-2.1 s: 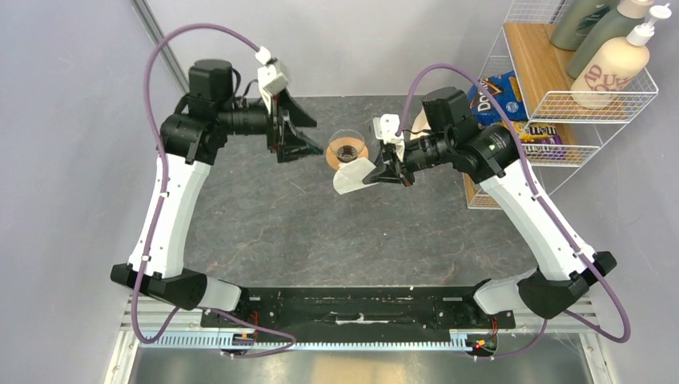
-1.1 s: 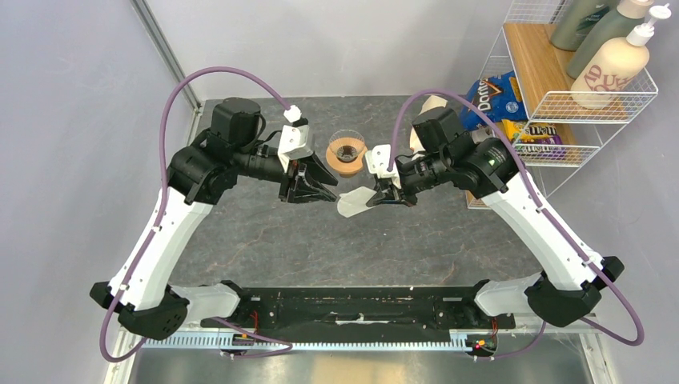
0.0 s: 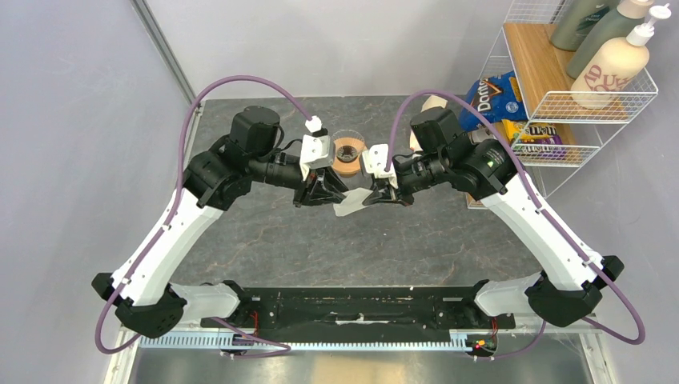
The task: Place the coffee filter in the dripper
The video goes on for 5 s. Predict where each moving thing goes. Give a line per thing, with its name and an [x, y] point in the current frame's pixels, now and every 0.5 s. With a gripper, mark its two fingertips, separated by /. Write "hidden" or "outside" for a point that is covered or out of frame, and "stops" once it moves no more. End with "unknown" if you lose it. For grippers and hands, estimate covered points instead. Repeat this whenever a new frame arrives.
white paper coffee filter: [352, 202] [351, 196] [350, 191] [345, 195] [342, 192] [345, 160] [347, 151] [342, 147] [336, 130] [335, 127] [333, 125]
robot's left gripper: [349, 192]/[349, 200] [354, 195]/[354, 195] [351, 188]/[351, 188] [350, 182]/[351, 197] [347, 188]/[346, 195] [347, 163]/[347, 163] [355, 161]/[355, 161] [352, 160]/[352, 160] [339, 134]/[339, 134] stops
robot's right gripper: [362, 202]/[362, 202] [360, 202]/[360, 201] [367, 201]/[367, 201] [360, 200]/[360, 200] [357, 207]/[357, 207] [369, 190]/[374, 156] [372, 170]/[377, 133] [368, 173]/[370, 141] [349, 146]/[367, 123] [334, 142]/[351, 122] [340, 136]/[353, 122]

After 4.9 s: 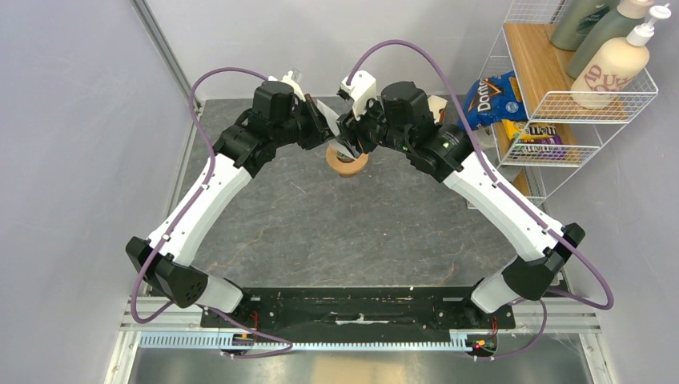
white paper coffee filter: [333, 125] [334, 124] [338, 125] [340, 125] [341, 129] [341, 135] [340, 125] [337, 133] [337, 134] [340, 131] [341, 137]
robot's left gripper: [342, 132]/[342, 132] [342, 131]/[342, 131] [342, 131]/[342, 131] [342, 133]/[342, 133] [328, 134]/[341, 129] [327, 133]/[337, 130] [325, 126]/[335, 120] [331, 130]/[331, 130] [331, 127]/[331, 127] [334, 131]/[336, 129] [308, 126]/[332, 125]
robot's right gripper: [338, 138]/[351, 123] [333, 146]/[350, 124] [346, 129]/[355, 119] [353, 120]/[353, 120] [353, 128]/[353, 128] [350, 124]/[350, 124] [345, 126]/[345, 126] [350, 120]/[350, 120] [341, 130]/[356, 120] [353, 122]/[353, 122] [353, 130]/[353, 130]

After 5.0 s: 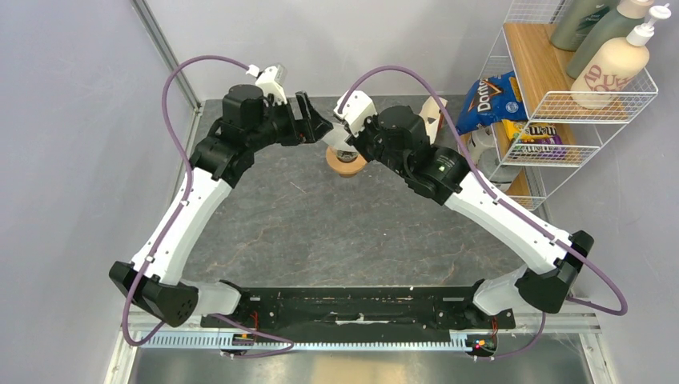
robot's left gripper: [308, 127]/[332, 125] [313, 126]/[331, 130] [331, 132]/[334, 133] [311, 126]/[330, 132] [320, 130]/[333, 137] [322, 135]/[333, 141] [331, 137]/[331, 137] [334, 129]/[334, 129] [343, 128]/[343, 128] [343, 129]/[343, 129] [341, 123]/[341, 123]
robot's right gripper: [353, 130]/[353, 130] [350, 131]/[350, 131] [349, 130]/[349, 130] [348, 135]/[348, 135] [346, 141]/[346, 141] [346, 136]/[346, 136] [347, 132]/[352, 127] [353, 132]/[368, 122] [354, 126]/[356, 125] [355, 126]/[359, 124] [360, 124]/[375, 118]

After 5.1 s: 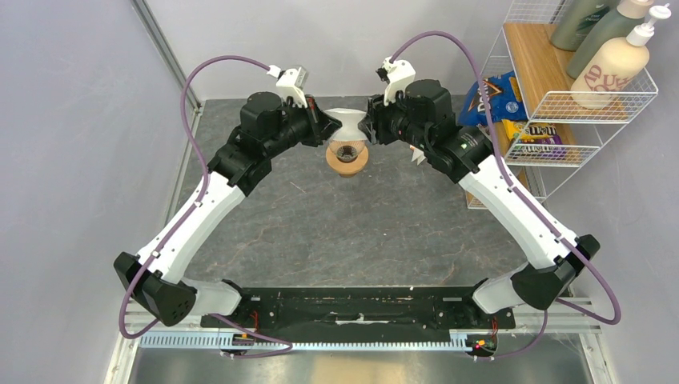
robot's right gripper: [361, 124]/[372, 119] [360, 124]/[360, 124] [361, 124]/[361, 124] [356, 127]/[356, 127] [356, 127]/[356, 127] [352, 124]/[352, 124] [348, 128]/[367, 119] [360, 120]/[361, 120] [352, 123]/[361, 120] [354, 124]/[354, 124] [354, 124]/[354, 124]

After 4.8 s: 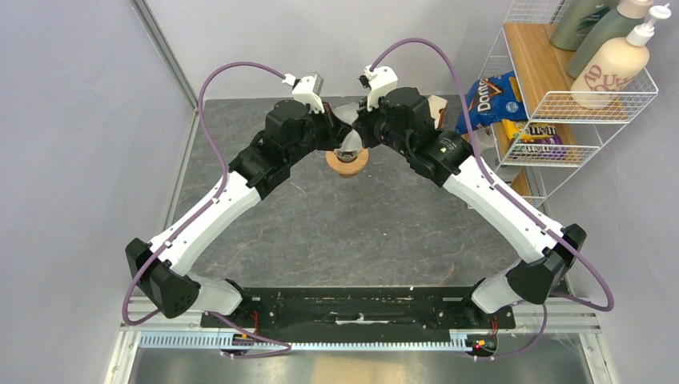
white paper coffee filter: [348, 127] [353, 127] [362, 133] [360, 133] [357, 137] [345, 130] [341, 133] [346, 138] stops
robot's left gripper: [351, 127]/[351, 127] [356, 129]/[356, 129] [335, 130]/[355, 133] [333, 130]/[348, 133] [347, 139]/[347, 139] [334, 126]/[334, 126] [327, 134]/[327, 134] [332, 138]/[332, 138] [323, 134]/[334, 130] [280, 118]/[294, 112] [271, 130]/[284, 123]
robot's right gripper: [354, 124]/[354, 124] [357, 125]/[357, 125] [368, 126]/[368, 126] [369, 127]/[369, 127] [363, 130]/[363, 130] [349, 134]/[374, 124] [356, 122]/[383, 112] [362, 121]/[389, 112] [359, 123]/[384, 112] [350, 118]/[353, 116] [345, 137]/[345, 137]

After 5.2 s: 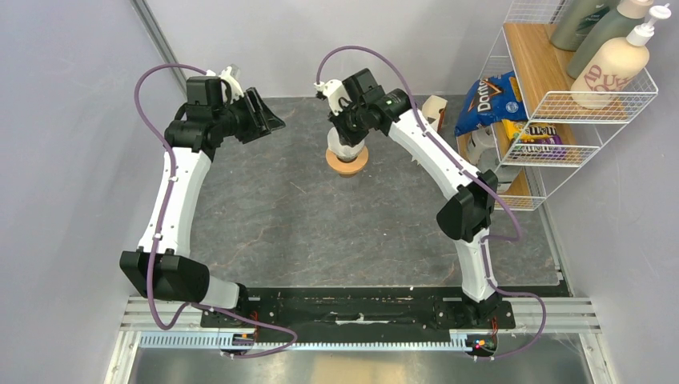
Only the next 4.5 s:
robot's left gripper: [270, 130]/[283, 123] [269, 130]/[282, 124] [269, 132]/[282, 125] [269, 132]/[282, 125] [269, 133]/[282, 126] [271, 134]/[283, 127] [271, 131]/[283, 125] [269, 129]/[288, 121] [260, 116]/[285, 112] [255, 118]/[282, 119]
robot's right gripper: [342, 142]/[342, 142] [348, 154]/[348, 154] [347, 154]/[347, 154] [342, 147]/[342, 147] [343, 155]/[343, 155] [343, 154]/[343, 154] [341, 149]/[341, 149] [340, 125]/[340, 125] [371, 107]/[373, 105] [386, 158]/[406, 147]

